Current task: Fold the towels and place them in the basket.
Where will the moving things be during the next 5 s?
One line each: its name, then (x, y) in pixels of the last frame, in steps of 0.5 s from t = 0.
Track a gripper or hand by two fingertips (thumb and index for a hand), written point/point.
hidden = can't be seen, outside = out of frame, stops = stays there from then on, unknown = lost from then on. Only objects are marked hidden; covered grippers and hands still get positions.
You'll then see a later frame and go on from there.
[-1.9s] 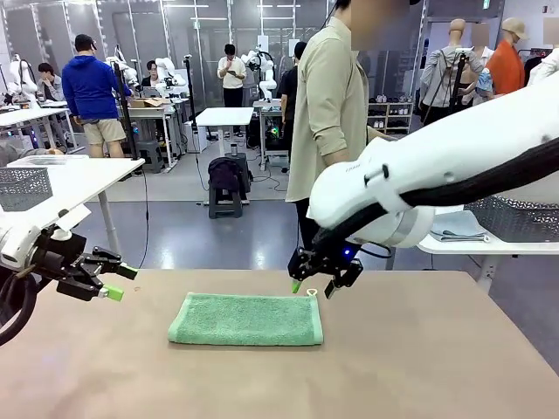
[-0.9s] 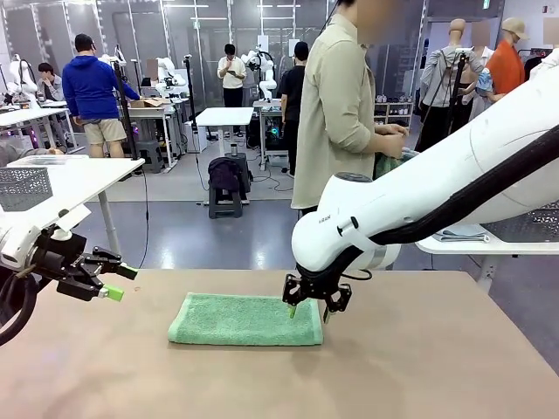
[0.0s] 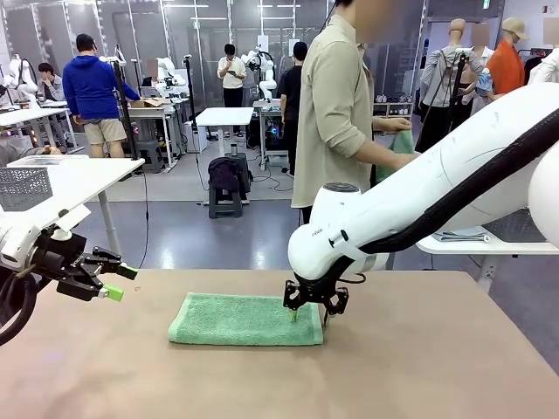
green towel: (247, 320) (247, 320) (247, 320) (264, 320) (275, 319) (264, 318) (254, 318) (248, 319) stops
darker green towel: (397, 161) (438, 126) hidden hidden hidden (423, 193) hidden hidden hidden (419, 188) hidden
hand on the left: (418, 156)/(422, 162) (454, 103)/(458, 109) (395, 178)/(399, 185) outside outside outside outside outside outside (358, 224)/(349, 230) (385, 216)/(377, 223)
hand on the right: (405, 125)/(411, 127) (425, 93)/(430, 93) (380, 160)/(384, 167) outside outside outside outside outside (390, 135)/(396, 140) outside outside
robot's right gripper: (322, 325)/(296, 321) (315, 325)/(302, 323) (312, 324)/(306, 323) (316, 322)/(314, 321) (342, 306)/(339, 306) (306, 283)/(304, 283) (246, 291)/(244, 291) (228, 304)/(222, 304) (226, 299)/(208, 297) (263, 286)/(242, 285) (308, 285)/(287, 283)

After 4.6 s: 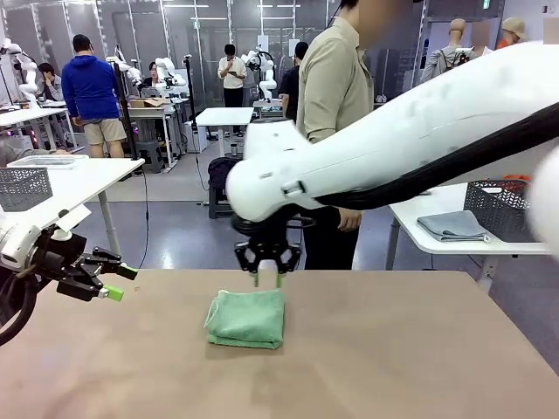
green towel: (246, 319) (246, 319) (246, 319) (246, 319) (246, 319) (246, 319) (246, 319) (246, 319) (248, 319) (256, 319) (258, 319)
darker green towel: (419, 188) hidden hidden hidden hidden hidden (453, 223) stops
hand on the left: (358, 224)/(349, 230) (385, 216)/(377, 223) outside outside outside outside (476, 231)/(466, 236) outside outside outside outside
robot's right gripper: (276, 285)/(255, 284) (311, 286)/(289, 283) (310, 286)/(289, 284) (311, 286)/(289, 284) (310, 286)/(289, 284) (297, 299)/(278, 294) (292, 314)/(274, 307) (287, 321)/(269, 315) (276, 319)/(275, 319) (279, 317)/(277, 316) (287, 317)/(286, 316)

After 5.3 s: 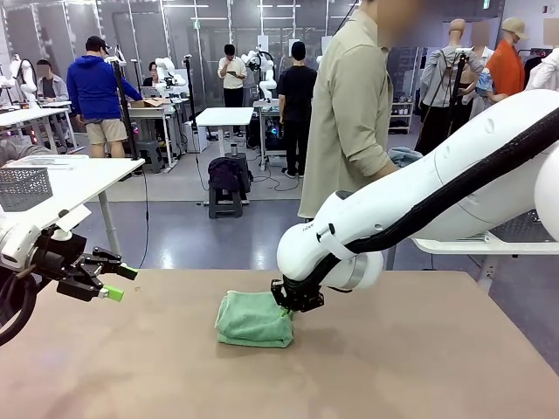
green towel: (254, 319) (280, 319) (363, 307) (414, 298) (419, 296) (424, 294) stops
light blue towel: (406, 160) (406, 160) (406, 160) (406, 160) (406, 160) (406, 160) (406, 160) (395, 165) (340, 189) (285, 213) (252, 229)
hand on the left: outside outside outside (434, 219)/(429, 227) (405, 225)/(398, 232) (382, 227)/(372, 234) (378, 222)/(367, 229) (356, 221)/(345, 229) (317, 210)/(309, 218) (278, 198)/(273, 207) (239, 201)/(234, 209)
hand on the right: outside outside outside outside outside outside (386, 151)/(390, 154) (393, 152)/(398, 155) (345, 163)/(347, 168) (296, 174)/(296, 181) (274, 193)/(275, 200)
robot's right gripper: (285, 317)/(283, 316) (318, 316)/(316, 316) (410, 304)/(408, 304) (449, 294)/(447, 294) (459, 294)/(442, 292) (478, 278)/(454, 277) (539, 261)/(498, 256) (551, 261)/(506, 258) stops

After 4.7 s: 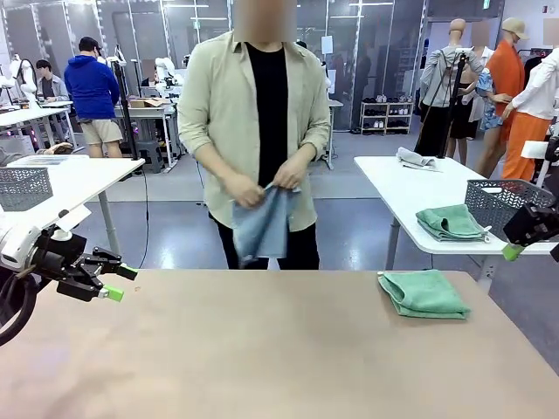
light blue towel: (263, 223) (251, 229) (257, 243) (254, 344) stops
hand on the left: (262, 194)/(259, 203) (223, 199)/(220, 207) (190, 197)/(193, 205) (197, 264)/(193, 273) (206, 280)/(202, 289) (214, 268)/(210, 276) (227, 258)/(222, 264) (245, 258)/(240, 264) (263, 258)/(258, 264) outside outside
hand on the right: (277, 179)/(276, 186) (282, 195)/(282, 203) (321, 200)/(316, 211) (331, 266)/(328, 277) (320, 280)/(318, 291) (336, 253)/(340, 261) (349, 230)/(358, 237) outside outside outside outside
robot's left gripper: (121, 298)/(136, 277) (121, 298)/(136, 277) (121, 298)/(136, 277) (121, 298)/(136, 277) (121, 298)/(136, 277) (121, 298)/(136, 277) (126, 295)/(140, 273) (158, 266)/(171, 244) (183, 296)/(194, 271) (176, 325)/(187, 298) (177, 333)/(188, 303)
robot's right gripper: (553, 261)/(509, 257) (553, 261)/(509, 257) (553, 261)/(509, 257) (553, 261)/(509, 257) (553, 261)/(509, 257) (553, 261)/(509, 257) (549, 252)/(506, 253) (465, 204)/(440, 225) (343, 254)/(337, 285) (311, 290)/(311, 324) (314, 285)/(314, 317)

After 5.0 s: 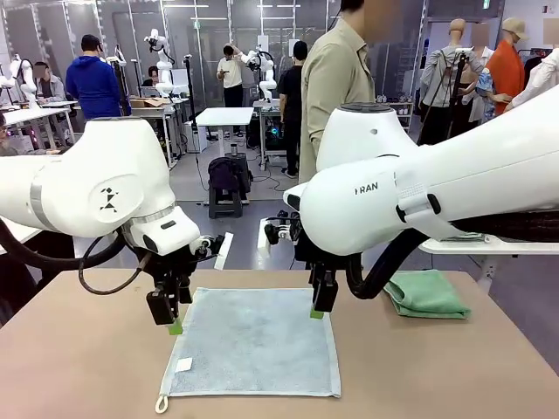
light gray towel: hidden hidden (393, 168) (394, 175) (394, 182) (415, 167) (435, 157) (417, 185) stops
hand on the left: outside outside (408, 148)/(411, 155) (411, 160)/(411, 168) (414, 172)/(411, 181) (438, 154)/(437, 163) (459, 134)/(461, 143) (420, 173)/(418, 183) (405, 185)/(400, 194) (437, 179)/(431, 188) (445, 182)/(439, 191)
hand on the right: outside outside (390, 137)/(397, 140) outside outside outside (428, 100)/(434, 101) outside outside outside outside
robot's left gripper: (177, 333)/(188, 303) (176, 334)/(187, 305) (161, 370)/(174, 338) (164, 404)/(175, 368) (172, 407)/(180, 371) (171, 403)/(178, 368) (174, 400)/(184, 365) (173, 399)/(184, 369) (177, 391)/(182, 377) (182, 383)/(184, 378) (180, 379)/(181, 378)
robot's right gripper: (314, 285)/(314, 317) (311, 288)/(312, 321) (316, 327)/(317, 362) (323, 355)/(322, 390) (325, 367)/(325, 401) (327, 373)/(329, 407) (328, 374)/(331, 409) (327, 380)/(330, 407) (327, 387)/(328, 393) stops

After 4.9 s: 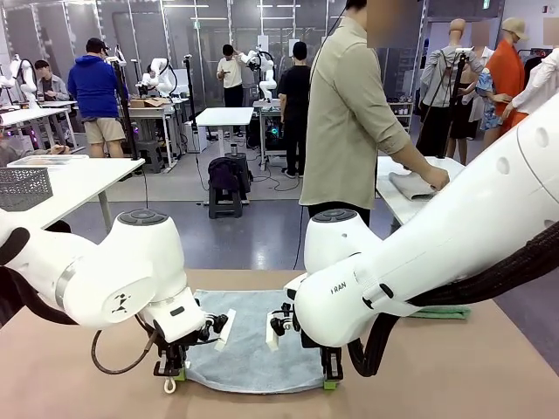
light blue towel: (256, 342) (253, 337) (255, 319) (251, 315) (250, 314) (250, 313) (251, 312) (252, 310) stops
hand on the left: (447, 181)/(441, 189) (438, 187)/(431, 196) (402, 184)/(399, 192) outside outside outside outside outside (421, 170)/(422, 178) (430, 170)/(431, 178) outside
hand on the right: outside outside (398, 172)/(404, 176) (403, 160)/(414, 160) outside outside outside outside outside outside outside
robot's left gripper: (181, 380)/(181, 378) (177, 367)/(178, 366) (182, 326)/(182, 325) (190, 296)/(190, 295) (194, 291)/(194, 290) (196, 291)/(196, 290) (201, 292)/(201, 291) (202, 292)/(203, 292) (204, 300)/(206, 291) (197, 288)/(200, 268) (188, 263)/(192, 244)
robot's right gripper: (328, 388)/(328, 390) (324, 372)/(325, 374) (328, 321)/(328, 323) (318, 300)/(318, 301) (317, 293)/(317, 295) (315, 294)/(315, 296) (314, 289)/(314, 291) (317, 288)/(317, 290) (317, 286)/(316, 295) (319, 259)/(318, 279) (326, 250)/(321, 267)

